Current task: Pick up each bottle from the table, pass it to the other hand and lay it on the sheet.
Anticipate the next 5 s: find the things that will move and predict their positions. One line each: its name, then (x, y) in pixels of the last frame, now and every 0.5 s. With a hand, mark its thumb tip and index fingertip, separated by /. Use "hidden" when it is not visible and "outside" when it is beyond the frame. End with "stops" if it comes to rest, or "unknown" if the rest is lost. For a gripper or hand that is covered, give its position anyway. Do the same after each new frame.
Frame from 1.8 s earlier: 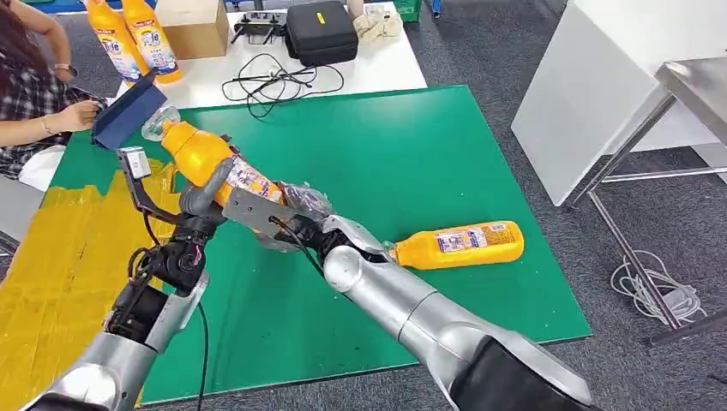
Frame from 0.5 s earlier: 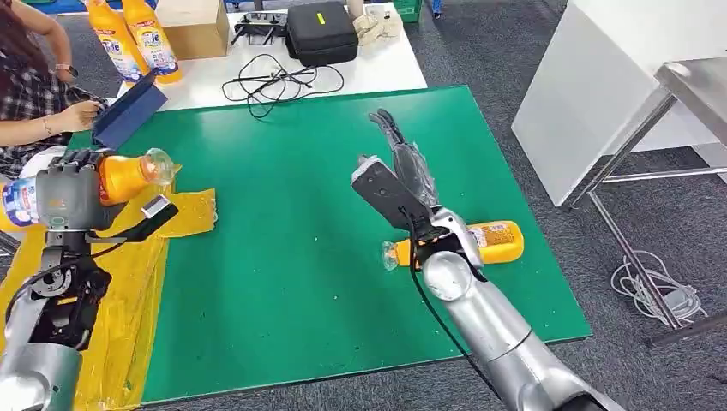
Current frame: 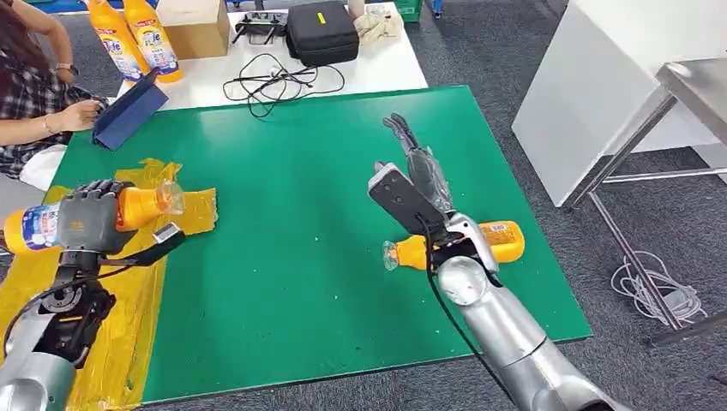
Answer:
orange detergent bottle: (90, 218) (136, 249) (138, 252) (139, 255) (139, 255) (132, 257) (67, 188) (38, 85) (69, 26) (110, 20) (110, 20)
left robot hand: (127, 233)/(123, 183) (170, 268)/(176, 220) (127, 231)/(117, 186) (91, 203)/(69, 158) (82, 208)/(64, 151) (83, 207)/(67, 145) (90, 202)/(76, 141) (97, 200)/(86, 139) (107, 193)/(98, 131) (119, 179)/(111, 117) (134, 164)/(128, 104)
right robot hand: (378, 166)/(385, 119) (381, 177)/(386, 132) (413, 224)/(421, 169) (444, 263)/(454, 200) (466, 267)/(481, 208) (484, 257)/(499, 211) (484, 246)/(501, 210) (475, 246)/(494, 211) (467, 247)/(485, 212) (463, 244)/(476, 213) (467, 246)/(476, 221)
human hand on the left: (97, 104)/(102, 110) (97, 104)/(102, 110) (96, 104)/(101, 110) (92, 113)/(96, 120) (77, 153)/(76, 167) (65, 201)/(60, 228) (31, 189)/(40, 209) (35, 116)/(53, 123) (67, 75)/(82, 79) (84, 97)/(92, 103) (92, 103)/(97, 109)
human hand on the right: outside outside outside outside outside outside outside outside (84, 42)/(92, 53) (102, 39)/(112, 49) (103, 42)/(112, 51)

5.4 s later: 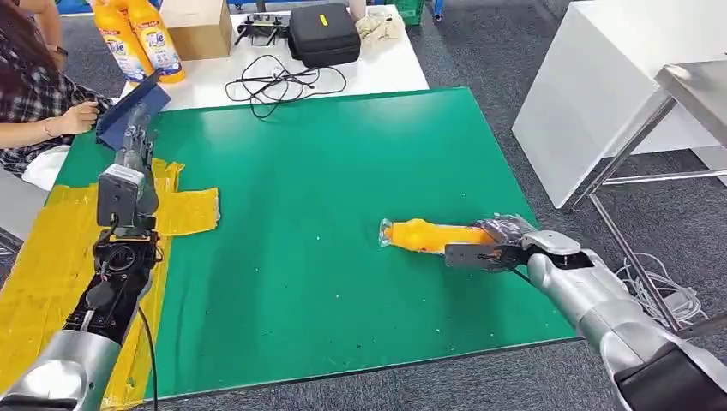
orange detergent bottle: (449, 237) (423, 173) (407, 160) (330, 149) (263, 133) (230, 150) (197, 180) (191, 186) (191, 185) (185, 183) (160, 179)
left robot hand: (149, 165)/(141, 109) (156, 194)/(185, 159) (177, 218)/(199, 158) (221, 217)/(220, 155) (254, 214)/(233, 150) (236, 203)/(207, 142) (217, 194)/(179, 134) (213, 191)/(177, 134) (213, 191)/(184, 139) (209, 188)/(178, 139) (189, 182)/(144, 139)
right robot hand: (467, 246)/(475, 223) (435, 225)/(459, 183) (408, 216)/(438, 170) (347, 212)/(373, 165) (292, 205)/(317, 156) (266, 215)/(286, 167) (240, 232)/(253, 185) (235, 235)/(247, 188) (236, 235)/(247, 189) (253, 227)/(266, 180) (309, 201)/(327, 154)

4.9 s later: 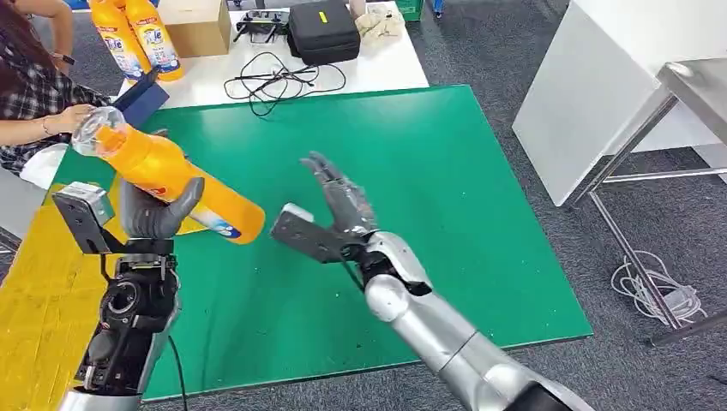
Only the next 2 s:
orange detergent bottle: (174, 178) (107, 181) (128, 202) (149, 223) (161, 236)
left robot hand: (199, 181)/(161, 133) (148, 186)/(73, 162) (163, 219)/(116, 183) (178, 252)/(158, 203) (187, 271)/(184, 216)
right robot hand: (286, 208)/(303, 160) (402, 175)/(421, 127) (410, 170)/(425, 125) (418, 166)/(428, 122) (423, 163)/(431, 120)

